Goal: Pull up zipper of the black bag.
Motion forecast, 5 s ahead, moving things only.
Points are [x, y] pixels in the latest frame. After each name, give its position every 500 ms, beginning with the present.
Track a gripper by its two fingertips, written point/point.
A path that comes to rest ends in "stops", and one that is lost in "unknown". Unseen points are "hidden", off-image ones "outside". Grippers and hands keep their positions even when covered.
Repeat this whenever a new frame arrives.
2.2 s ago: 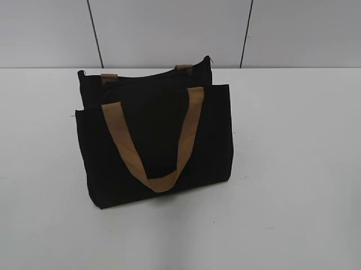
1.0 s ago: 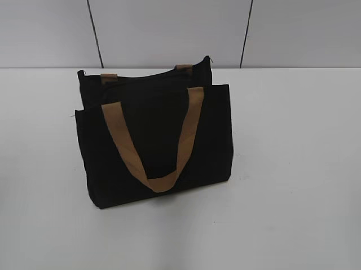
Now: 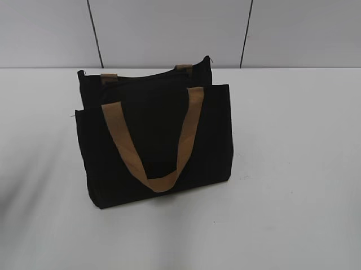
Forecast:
metal zipper pull with ring: hidden hidden hidden hidden hidden hidden hidden hidden [72, 88] [80, 92] [79, 86]
robot's left gripper: outside [20, 124]/[46, 129] [48, 142]/[70, 151] [61, 143]/[81, 150] [71, 140]/[89, 148] [85, 145]/[101, 154] [92, 142]/[101, 147] [87, 131]/[88, 132] [52, 74]/[53, 75] [48, 62]/[49, 62] [47, 57]/[48, 57]

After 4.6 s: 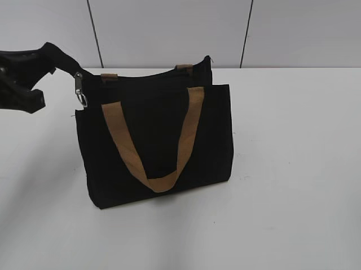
metal zipper pull with ring: [80, 90] [79, 85] [81, 82] [83, 79] [82, 77] [87, 82] [88, 78] [88, 77] [86, 79] [83, 83] [84, 87]
robot's left gripper: [48, 58]/[48, 58] [47, 54]/[47, 54] [46, 57]/[47, 57] [48, 48]/[49, 48] [48, 48]/[49, 48] [63, 47]/[64, 47] [62, 40]/[62, 40] [62, 40]/[62, 40] [61, 48]/[62, 48] [52, 90]/[52, 90] [44, 108]/[44, 108]
robot's right gripper: outside outside [292, 163]/[302, 144] [164, 103]/[176, 86] [96, 96]/[107, 79] [96, 104]/[106, 91] [90, 94]/[99, 84] [89, 92]/[95, 86] [94, 89]/[94, 89] [92, 86]/[92, 86] [101, 87]/[101, 87]

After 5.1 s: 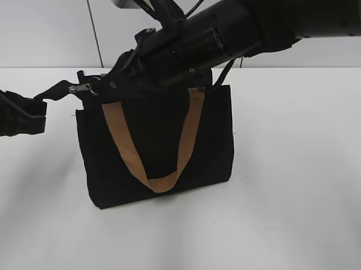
metal zipper pull with ring: [85, 87] [118, 82] [155, 74] [184, 72] [202, 74] [193, 80] stops
robot's left gripper: [43, 109]/[44, 109] [42, 112]/[42, 112] [41, 114]/[41, 114] [40, 114]/[41, 114] [37, 120]/[40, 121] [4, 143]/[27, 141] outside outside outside stops
robot's right gripper: [102, 87]/[102, 87] [136, 79]/[136, 79] [173, 72]/[173, 72] [221, 70]/[221, 70] [217, 73]/[219, 73] [228, 55]/[240, 52] [237, 92]/[251, 83] [312, 148]/[326, 132] outside outside outside

